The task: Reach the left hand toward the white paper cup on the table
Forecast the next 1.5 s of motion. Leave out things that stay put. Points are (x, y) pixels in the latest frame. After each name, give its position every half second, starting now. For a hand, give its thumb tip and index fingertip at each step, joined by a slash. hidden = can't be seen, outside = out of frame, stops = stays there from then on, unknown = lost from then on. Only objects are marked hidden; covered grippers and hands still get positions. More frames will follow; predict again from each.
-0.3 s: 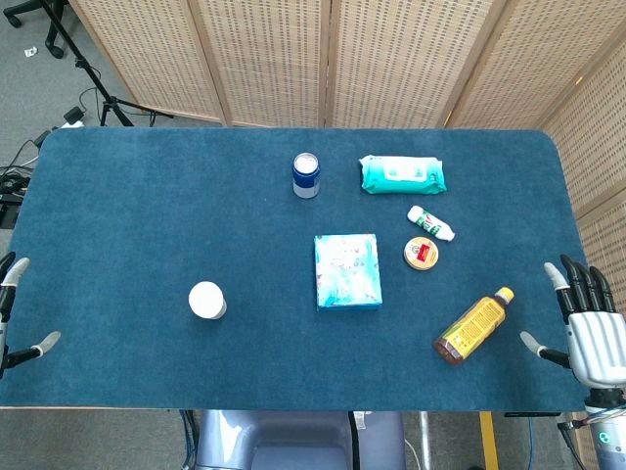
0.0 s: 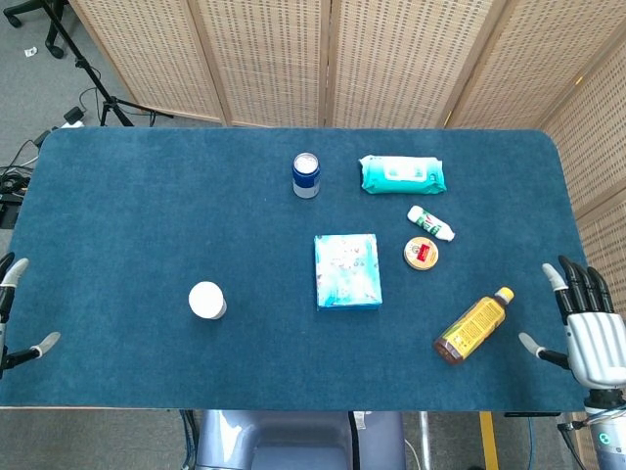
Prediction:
left robot hand: (58, 334)/(26, 260) (75, 314)/(64, 257) (128, 332)/(143, 290) (159, 344)/(181, 307)

